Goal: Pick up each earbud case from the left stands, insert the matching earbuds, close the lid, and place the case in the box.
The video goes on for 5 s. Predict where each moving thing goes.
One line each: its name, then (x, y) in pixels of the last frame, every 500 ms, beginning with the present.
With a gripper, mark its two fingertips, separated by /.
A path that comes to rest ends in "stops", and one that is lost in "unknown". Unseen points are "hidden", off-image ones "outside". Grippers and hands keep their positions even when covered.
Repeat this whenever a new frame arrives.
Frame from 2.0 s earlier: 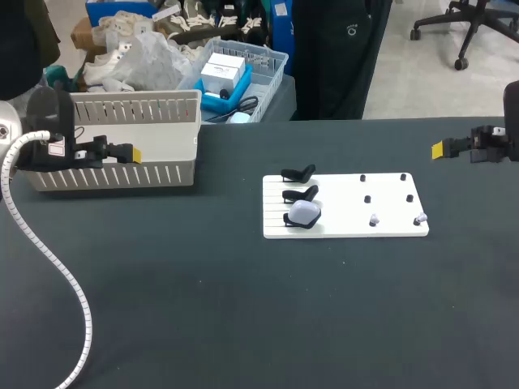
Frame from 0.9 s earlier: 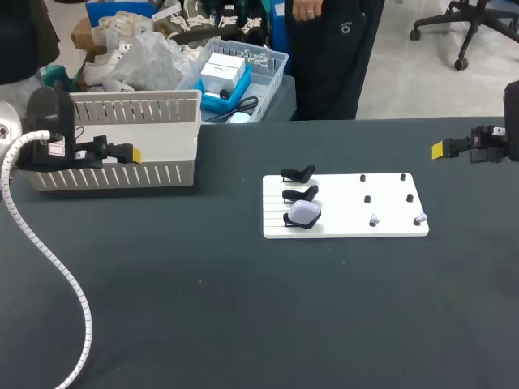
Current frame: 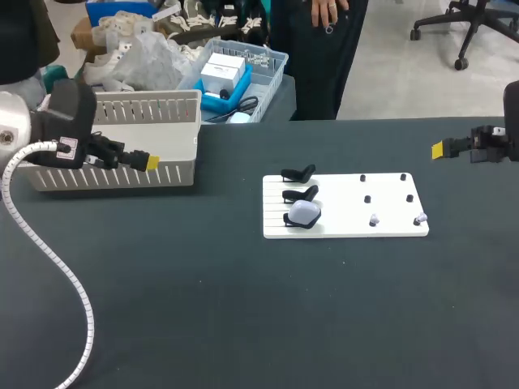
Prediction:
robot's left gripper: (123, 150)/(157, 163) (146, 133)/(164, 162) (168, 130)/(173, 164) (191, 149)/(188, 183) (217, 156)/(218, 187) (241, 170)/(245, 203) (263, 185)/(268, 207) (267, 194)/(271, 213) (278, 202)/(282, 222) (287, 201)/(291, 222) (291, 202)/(295, 220)

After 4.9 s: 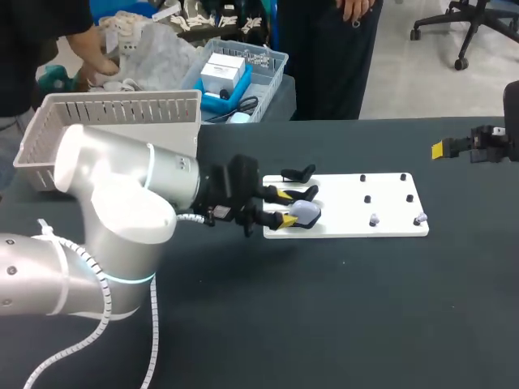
lavender earbud case: (304, 212) (304, 212) (304, 212) (304, 212) (305, 211) (303, 204) (295, 181) (284, 164) (279, 162) (276, 163) (275, 164)
robot's left gripper: (290, 203)/(294, 221) (293, 204)/(297, 221) (294, 206)/(298, 222) (297, 207)/(300, 223) (299, 209)/(301, 220) (298, 205)/(301, 216) (289, 176)/(292, 185) (279, 159)/(281, 170) (273, 159)/(273, 171) stops

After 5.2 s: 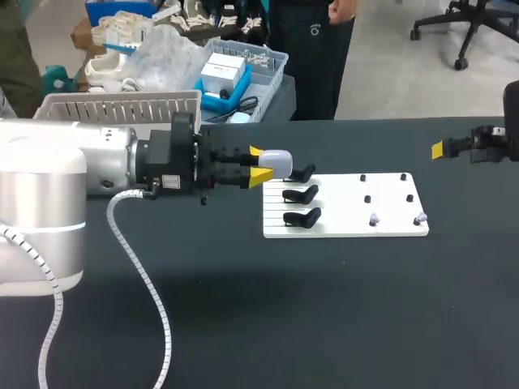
lavender earbud case: (275, 164) (269, 165) (294, 163) (307, 169) (320, 172) (326, 178) stops
robot's left gripper: (272, 161)/(272, 173) (267, 161)/(267, 173) (291, 159)/(291, 171) (305, 166)/(305, 178) (318, 170)/(319, 181) (323, 174)/(323, 186) stops
robot's right gripper: (436, 154)/(471, 157) (436, 154)/(471, 157) (436, 154)/(471, 157) (436, 154)/(471, 157) (436, 154)/(471, 157) (436, 154)/(471, 157) (421, 166)/(455, 160) (398, 188)/(430, 176) (378, 199)/(409, 183) (350, 200)/(381, 182) (338, 195)/(369, 181)

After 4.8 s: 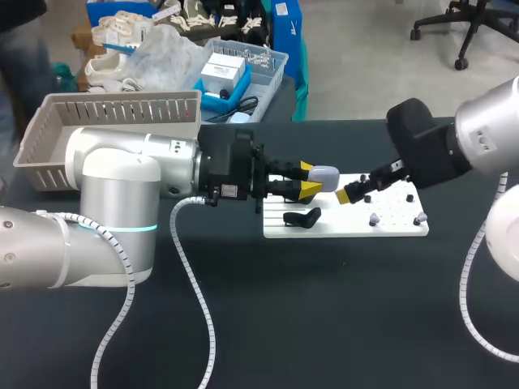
robot's right gripper: (342, 198)/(372, 181) (330, 193)/(361, 180) (331, 190)/(362, 178) (328, 186)/(360, 175) (328, 186)/(360, 176) (329, 178)/(361, 168) (350, 160)/(382, 144) (392, 180)/(427, 164) (410, 194)/(447, 179) (413, 209)/(449, 188) (417, 221)/(446, 203)

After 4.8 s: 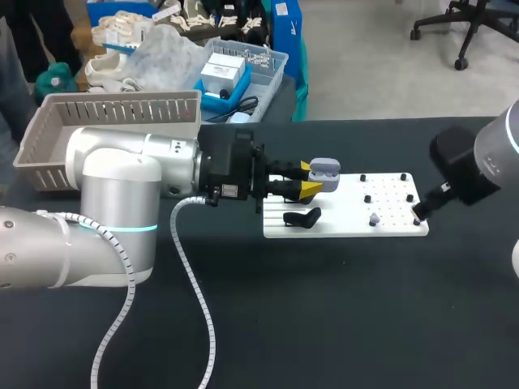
robot's right gripper: (418, 214)/(447, 196) (416, 226)/(438, 211) (417, 226)/(434, 214) (414, 226)/(428, 215) (418, 223)/(424, 219) (413, 197)/(419, 193) (392, 174)/(399, 171) (368, 177)/(375, 173) (355, 176)/(363, 172) (361, 170)/(369, 167) (358, 189)/(367, 187)

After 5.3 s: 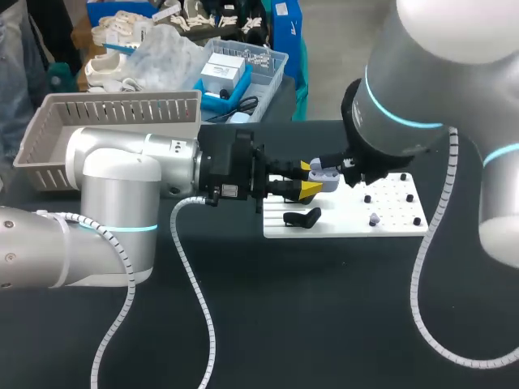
lavender earbud: (362, 177) (358, 169) (355, 169) (345, 167) (337, 167) stops
robot's right gripper: (357, 182)/(366, 180) (353, 175)/(362, 174) (352, 176)/(361, 175) (342, 172)/(352, 171) (335, 171)/(344, 170) (334, 171)/(343, 170) (337, 169)/(346, 170) (330, 171)/(339, 171) stops

